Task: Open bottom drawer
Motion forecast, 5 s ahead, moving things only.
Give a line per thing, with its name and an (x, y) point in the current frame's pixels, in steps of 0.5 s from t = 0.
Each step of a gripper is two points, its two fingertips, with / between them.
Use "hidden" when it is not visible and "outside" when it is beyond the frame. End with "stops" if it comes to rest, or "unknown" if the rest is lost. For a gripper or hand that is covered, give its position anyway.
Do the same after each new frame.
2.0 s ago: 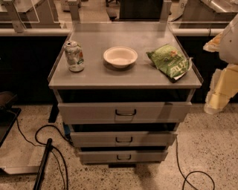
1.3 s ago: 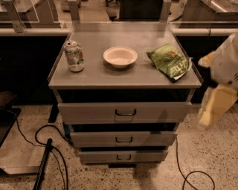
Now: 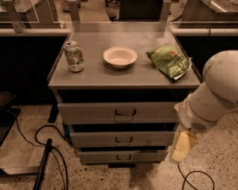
robot gripper with yellow fingers: (175, 107)/(173, 162) (161, 122)/(158, 171) (156, 128)/(153, 175) (153, 132)/(150, 178) (146, 142)/(142, 186) (143, 145)/(140, 187) (141, 147)/(137, 188) (137, 151)/(130, 189) (135, 153)/(127, 189) (133, 157)/(124, 189) (131, 160)/(122, 189)

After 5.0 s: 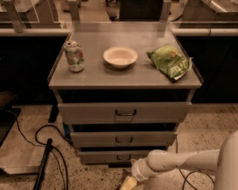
robot gripper with yellow fingers: (131, 160)/(122, 189) (131, 160)/(120, 189) (128, 157)/(116, 187) (128, 156)/(115, 184) (128, 157)/(115, 186) (126, 159)/(113, 186) (125, 159)/(112, 185) (124, 158)/(112, 184) stops

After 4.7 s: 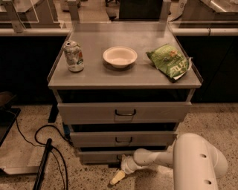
grey drawer with black handle: (123, 156) (123, 157) (123, 158) (123, 160) (124, 161) (124, 163) (124, 164) stops
robot gripper with yellow fingers: (123, 156)/(111, 183) (123, 158)/(112, 185) (123, 159)/(112, 187) (124, 163)/(113, 189) (124, 166)/(114, 189) (125, 169)/(116, 189) (127, 176)/(119, 189) (127, 178)/(120, 189) (125, 172)/(118, 189) stops

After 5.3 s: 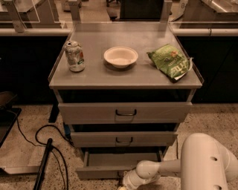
grey drawer with black handle: (124, 165) (124, 167) (124, 170) (124, 172) stops
robot gripper with yellow fingers: (125, 173)/(117, 189) (125, 178)/(118, 189) (125, 183)/(118, 189) (122, 188)/(118, 189) outside outside (124, 189)/(120, 189) stops

